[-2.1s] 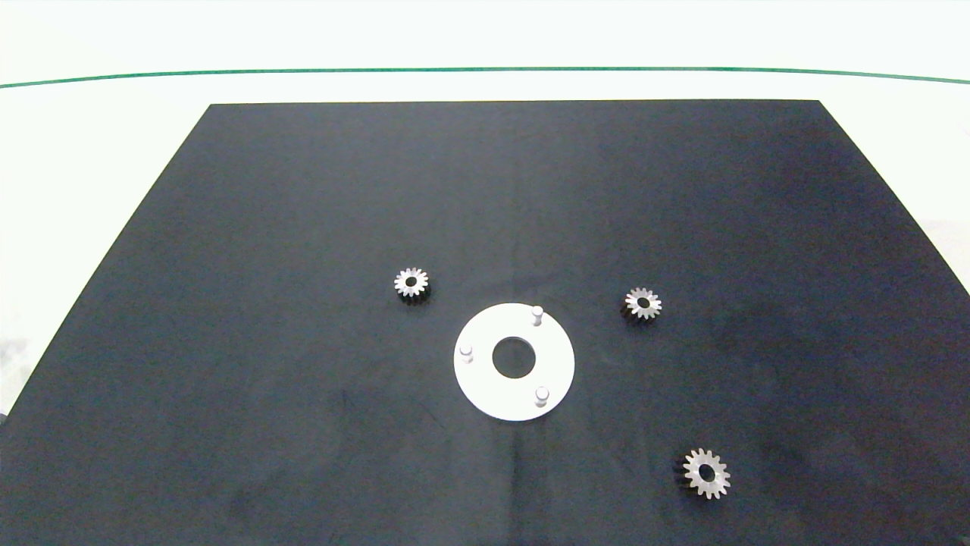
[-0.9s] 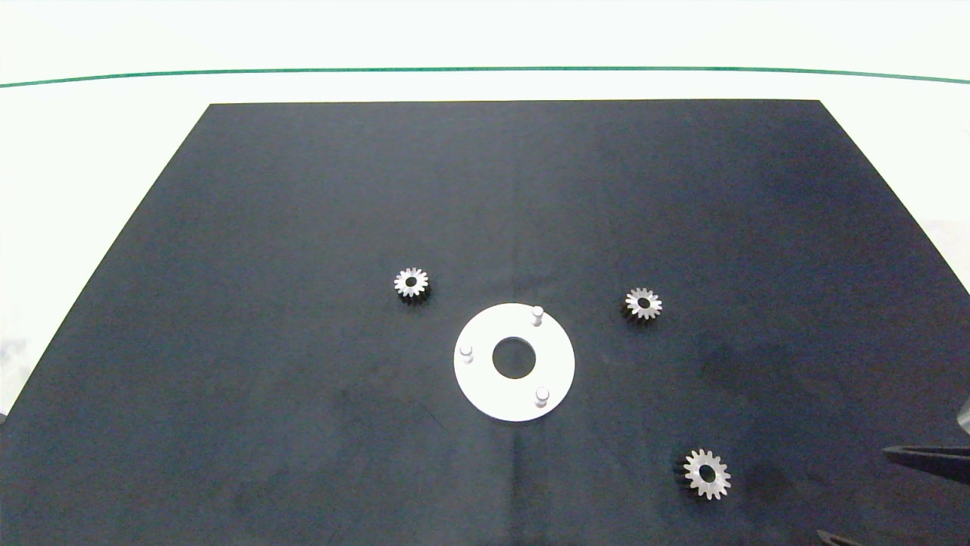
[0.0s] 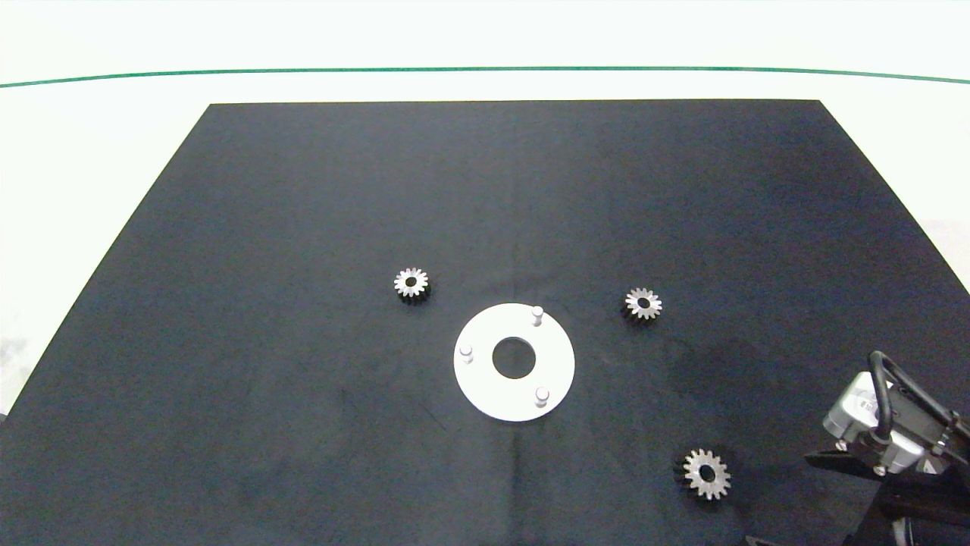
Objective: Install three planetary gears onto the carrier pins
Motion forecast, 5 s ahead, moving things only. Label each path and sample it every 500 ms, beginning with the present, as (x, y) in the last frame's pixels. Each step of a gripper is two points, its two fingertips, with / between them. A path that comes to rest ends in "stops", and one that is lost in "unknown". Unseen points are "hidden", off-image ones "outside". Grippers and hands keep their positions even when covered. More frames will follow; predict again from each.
small silver gear: (703, 475) (703, 475) (703, 475) (703, 475) (703, 475) (703, 475) (703, 475) (703, 475) (703, 475) (703, 465) (701, 447)
robot's right gripper: (756, 535)/(814, 455) (733, 520)/(793, 446) (710, 517)/(767, 442) (688, 515)/(744, 441) (679, 512)/(733, 442) (679, 502)/(724, 445) (683, 489)/(720, 444) (685, 484)/(713, 450) (687, 476)/(707, 453) (693, 471)/(703, 458) (693, 450)/(701, 440)

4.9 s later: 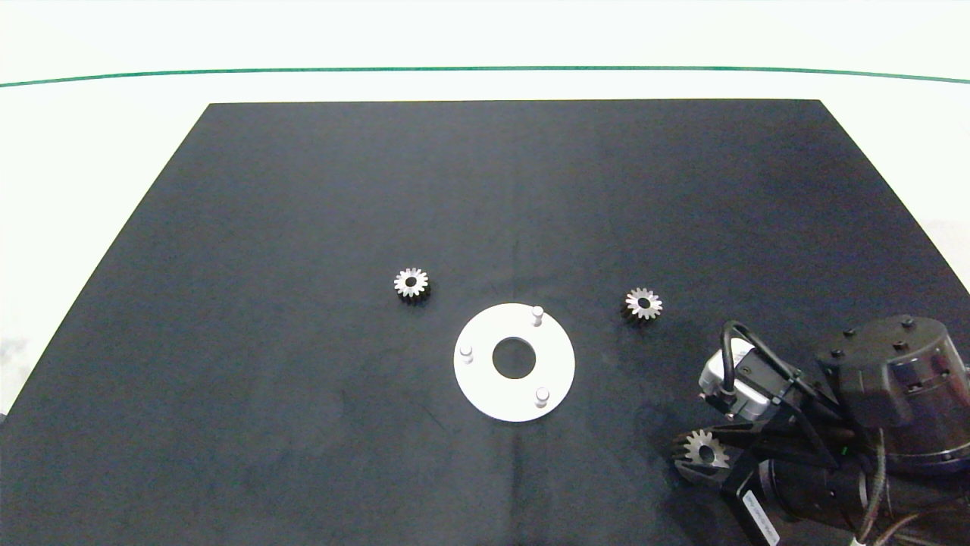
small silver gear: (702, 454) (697, 428) (664, 408) (632, 402) (599, 397) (579, 392) (568, 389) (559, 387) (553, 387) stops
robot's right gripper: (692, 449)/(700, 439) (688, 425)/(697, 416) (658, 405)/(666, 395) (623, 397)/(631, 387) (589, 388)/(597, 377) (577, 393)/(585, 382) (561, 391)/(569, 380) (555, 386)/(564, 376) (545, 385)/(553, 375) (540, 387)/(548, 377) (537, 386)/(545, 376)

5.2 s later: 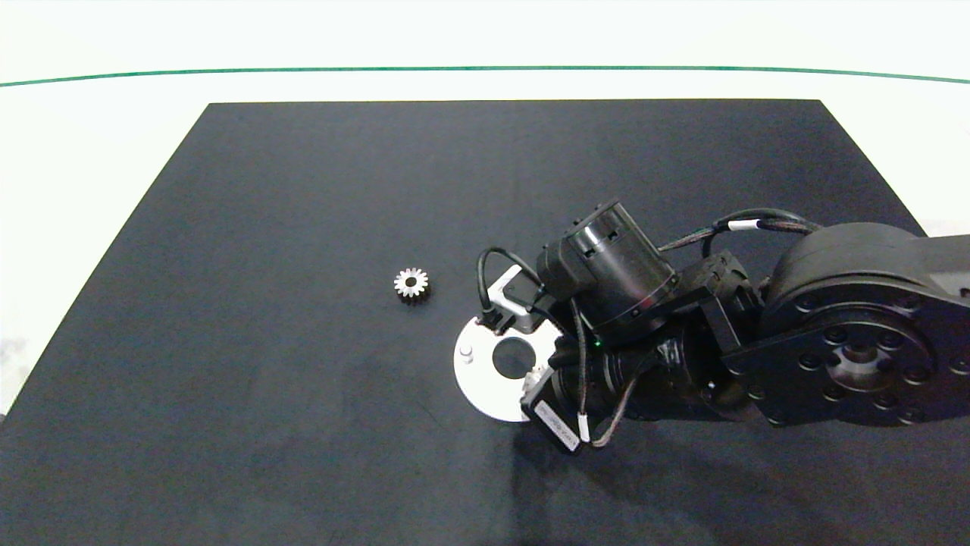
robot's right gripper: (536, 384)/(544, 374) (536, 386)/(544, 376) (537, 389)/(545, 379) (536, 389)/(544, 379) (511, 424)/(567, 352) (518, 428)/(574, 354) (577, 399)/(638, 327) (651, 353)/(718, 303) (656, 340)/(723, 298) (644, 333)/(707, 296) (632, 320)/(694, 286)

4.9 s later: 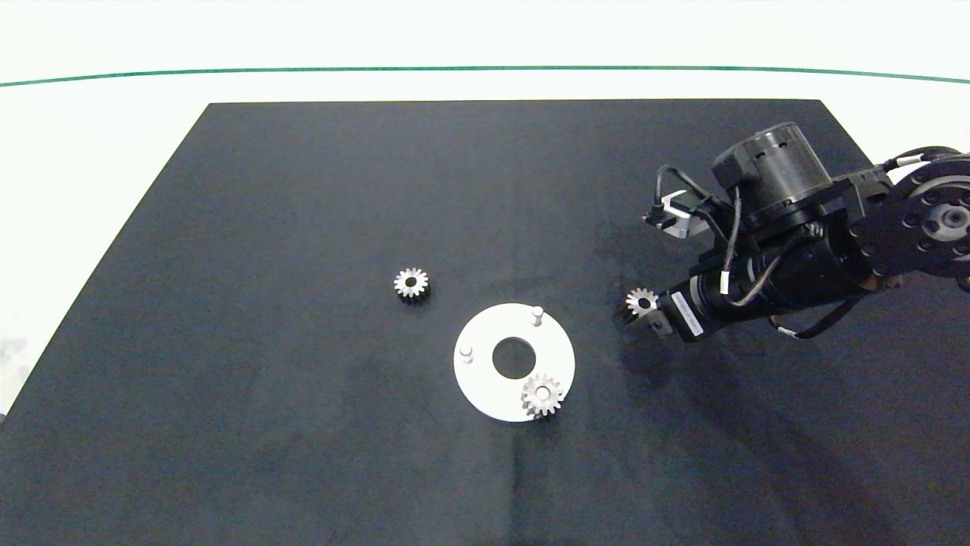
small silver gear: (641, 306) (641, 306) (641, 306) (641, 306) (641, 306) (641, 307) (641, 307) (640, 308) (633, 301) (616, 284) (583, 289)
robot's right gripper: (635, 324)/(698, 289) (623, 317)/(682, 284) (623, 316)/(672, 288) (621, 315)/(661, 293) (626, 313)/(657, 296) (629, 308)/(649, 296) (634, 307)/(646, 301) (638, 305)/(643, 302) (634, 303)/(639, 299) (614, 277)/(619, 273) (576, 286)/(581, 281)

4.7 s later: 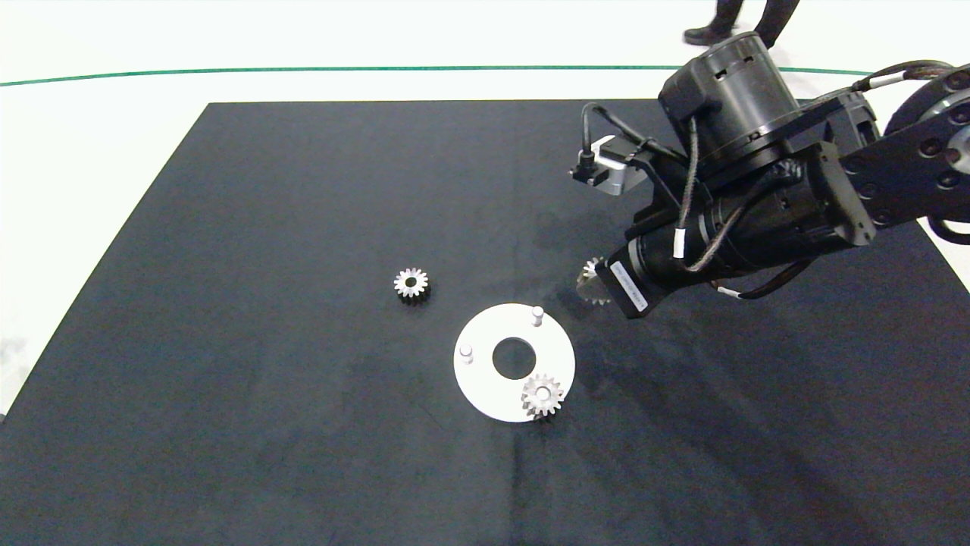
small silver gear: (599, 281) (571, 296) (562, 303) (556, 305) (549, 307) (544, 308) hidden hidden hidden hidden (535, 315)
robot's right gripper: (594, 276)/(600, 271) (567, 292)/(572, 287) (557, 302)/(562, 297) (552, 298)/(557, 294) (543, 297)/(548, 293) (539, 301)/(544, 297) (536, 302)/(540, 298) (533, 303)/(538, 299) (532, 306)/(537, 301) (507, 333)/(561, 282) (509, 335)/(563, 284)

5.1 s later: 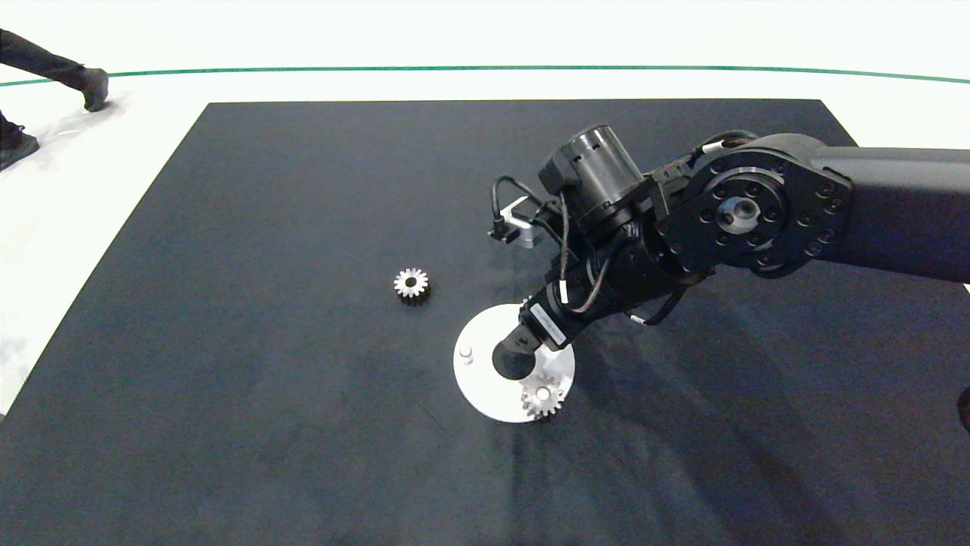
robot's left gripper: outside outside outside outside (75, 403)/(163, 475) (237, 346)/(312, 413) (331, 335)/(400, 390) (365, 308)/(431, 362) (379, 281)/(443, 333) (392, 265)/(455, 313) (394, 264)/(455, 311)
robot's right gripper: (510, 336)/(564, 285) (549, 315)/(610, 261) (738, 326)/(816, 272) (947, 387)/outside outside outside outside outside outside outside outside

